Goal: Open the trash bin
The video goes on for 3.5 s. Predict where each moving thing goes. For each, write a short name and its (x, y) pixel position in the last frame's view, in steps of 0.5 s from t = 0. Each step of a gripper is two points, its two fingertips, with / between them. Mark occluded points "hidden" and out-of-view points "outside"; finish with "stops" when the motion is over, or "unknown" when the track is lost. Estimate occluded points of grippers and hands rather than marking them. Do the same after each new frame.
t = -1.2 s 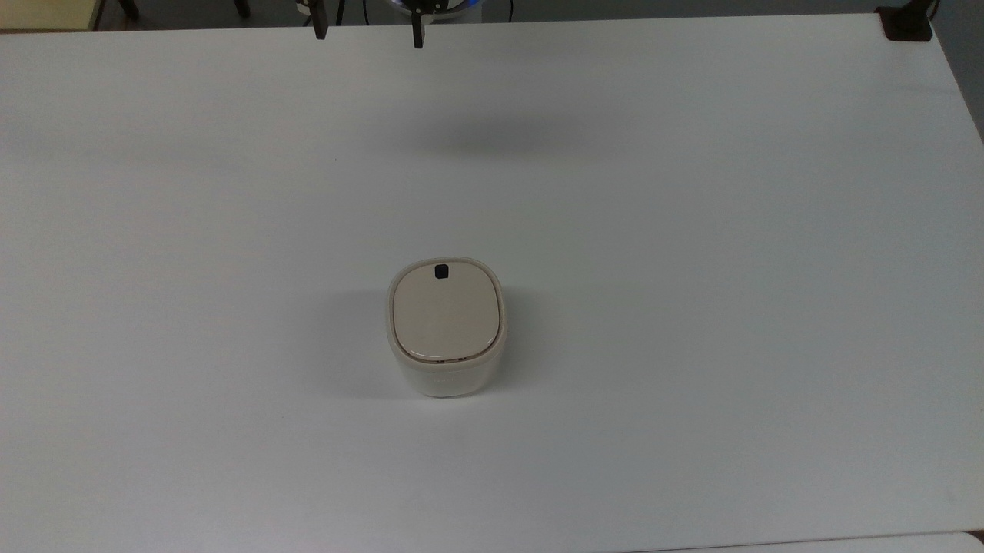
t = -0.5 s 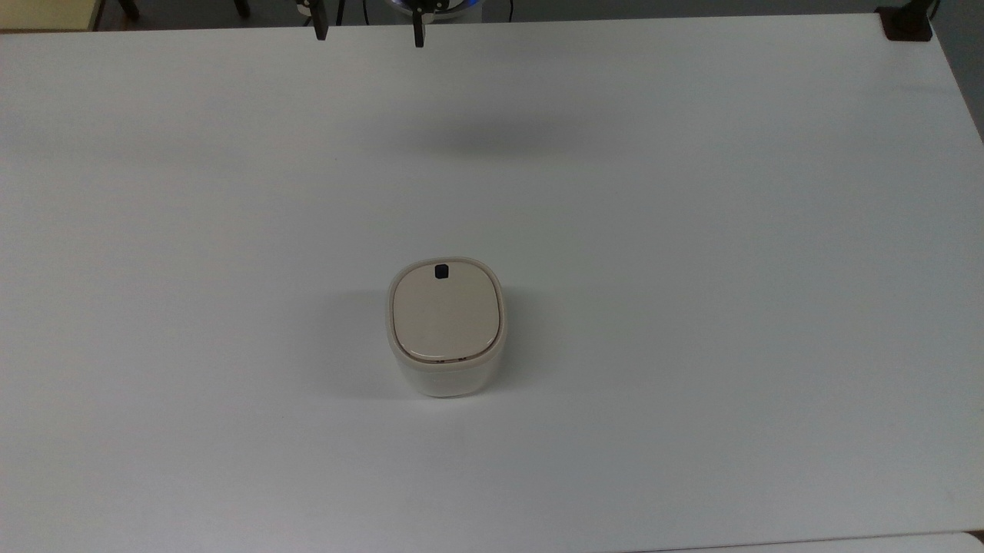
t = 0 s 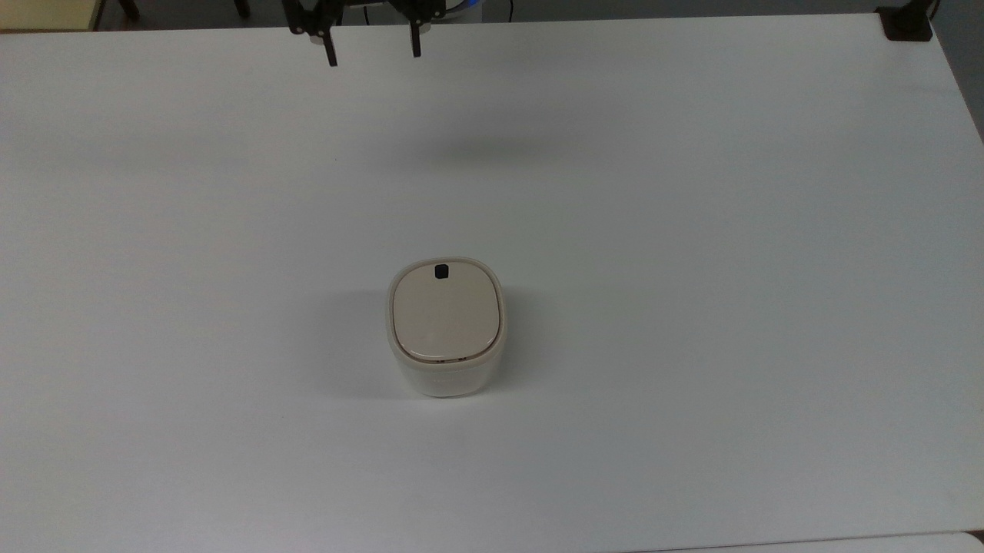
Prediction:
beige trash bin lid: (446, 312) (446, 312) (446, 312) (446, 312) (447, 316) (448, 319) (449, 338) (449, 333)
gripper: (338, 63)/(414, 54) (399, 138)/(400, 138) (406, 226)/(407, 226) (424, 267)/(425, 267) (435, 279)/(436, 279) (432, 263)/(434, 264) (384, 158)/(429, 163) (354, 54)/(438, 65)

